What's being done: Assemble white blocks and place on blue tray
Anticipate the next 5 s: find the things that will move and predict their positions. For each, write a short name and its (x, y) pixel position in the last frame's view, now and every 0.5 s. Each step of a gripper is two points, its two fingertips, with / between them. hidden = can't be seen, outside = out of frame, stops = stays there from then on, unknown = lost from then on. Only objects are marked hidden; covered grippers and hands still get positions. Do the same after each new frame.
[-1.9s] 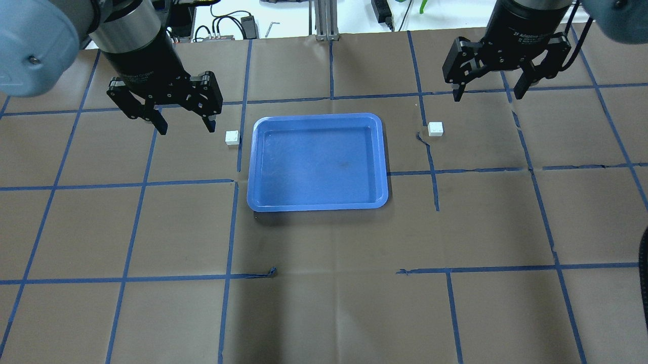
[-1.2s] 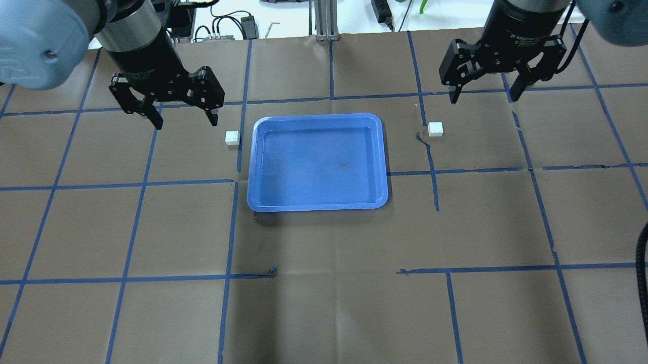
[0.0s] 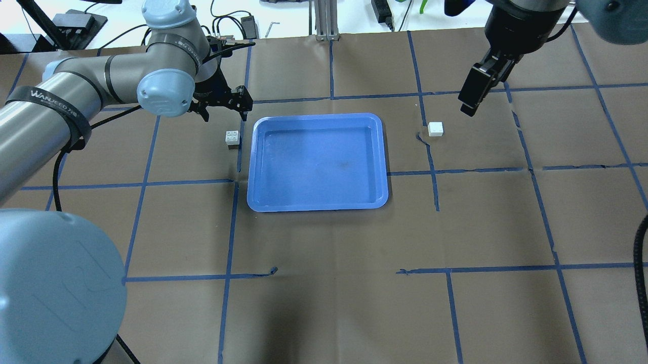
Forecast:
white block: (232, 138) (232, 138) (232, 138) (231, 134) (240, 136) (272, 150) (305, 165) (310, 165) stops
robot's left gripper: (209, 120)/(243, 119) (213, 127)/(245, 126) (216, 138)/(244, 137) (223, 139)/(237, 138) (232, 132)/(245, 132) (281, 146)/(294, 150) (302, 164)/(311, 172) (307, 160)/(310, 172) (309, 160)/(310, 172) (311, 162)/(312, 175) (309, 151)/(312, 181)
robot's right gripper: (473, 110)/(493, 74) (491, 88)/(484, 49) (486, 89)/(477, 54) (479, 108)/(472, 77) (455, 130)/(450, 100) (449, 142)/(442, 114) (446, 144)/(439, 116) (439, 139)/(435, 117) (438, 137)/(435, 120) (438, 133)/(435, 122) (440, 123)/(438, 111)

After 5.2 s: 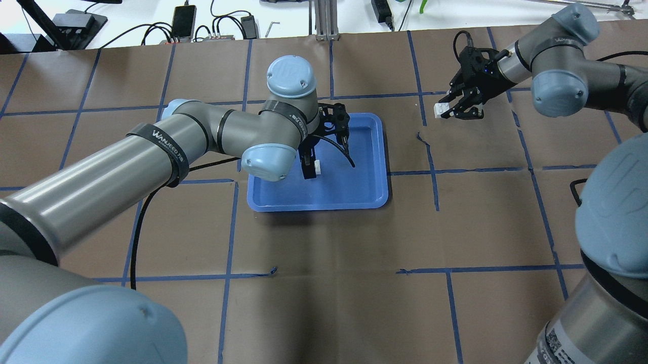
white block: (441, 110) (431, 111) (390, 112) (352, 127) (343, 142) (334, 157) (329, 163) stops
robot's left gripper: (306, 141)/(310, 173) (289, 122)/(295, 157) (271, 114)/(279, 152) (202, 112)/(225, 146) (150, 114)/(194, 131) (152, 120)/(204, 116) (155, 118)/(207, 110) stops
robot's right gripper: (443, 116)/(441, 105) (433, 117)/(432, 105) (391, 119)/(392, 107) (350, 135)/(352, 123) (339, 160)/(341, 148) (330, 168)/(332, 156) (328, 169)/(330, 158) stops

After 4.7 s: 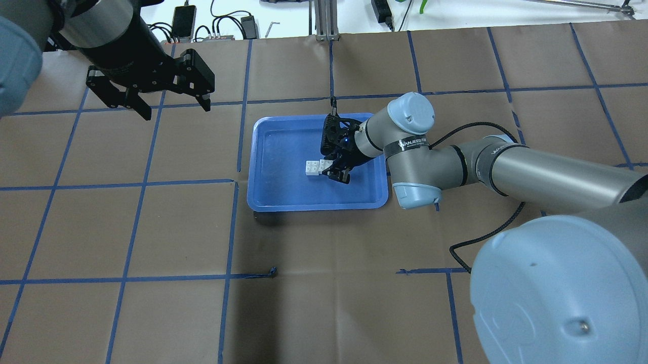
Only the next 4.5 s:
robot's right gripper: (326, 172)/(328, 160) (326, 173)/(327, 161) (326, 173)/(327, 161) (326, 174)/(328, 159) (326, 176)/(328, 156) (326, 178)/(331, 149) (332, 165)/(342, 134) (367, 149)/(383, 121) (417, 134)/(447, 115) (453, 112)/(500, 105)

